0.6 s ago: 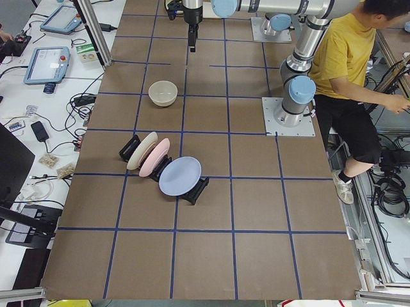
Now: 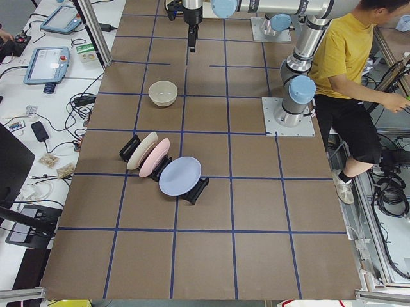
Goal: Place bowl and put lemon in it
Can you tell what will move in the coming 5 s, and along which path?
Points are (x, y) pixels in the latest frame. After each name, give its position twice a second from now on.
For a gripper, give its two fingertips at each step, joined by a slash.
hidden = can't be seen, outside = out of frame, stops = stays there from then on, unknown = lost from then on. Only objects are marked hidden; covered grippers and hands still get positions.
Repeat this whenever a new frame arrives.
cream bowl: (163, 93) (163, 93) (163, 93) (163, 92) (166, 84) (168, 77) (174, 69) (180, 62) (183, 59) stops
right gripper: (193, 52)/(193, 48) (181, 73)/(180, 68) (169, 94)/(167, 89) (161, 108)/(159, 102) (165, 98)/(163, 94) (169, 88)/(167, 85) (174, 80)/(173, 77) (180, 73)/(180, 69) (182, 68)/(181, 64) (179, 65)/(177, 60) (182, 59)/(181, 54)

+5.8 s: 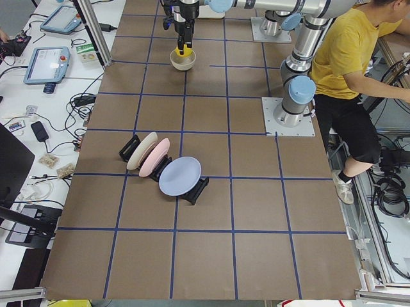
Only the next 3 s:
yellow lemon: (184, 51) (183, 57) stops

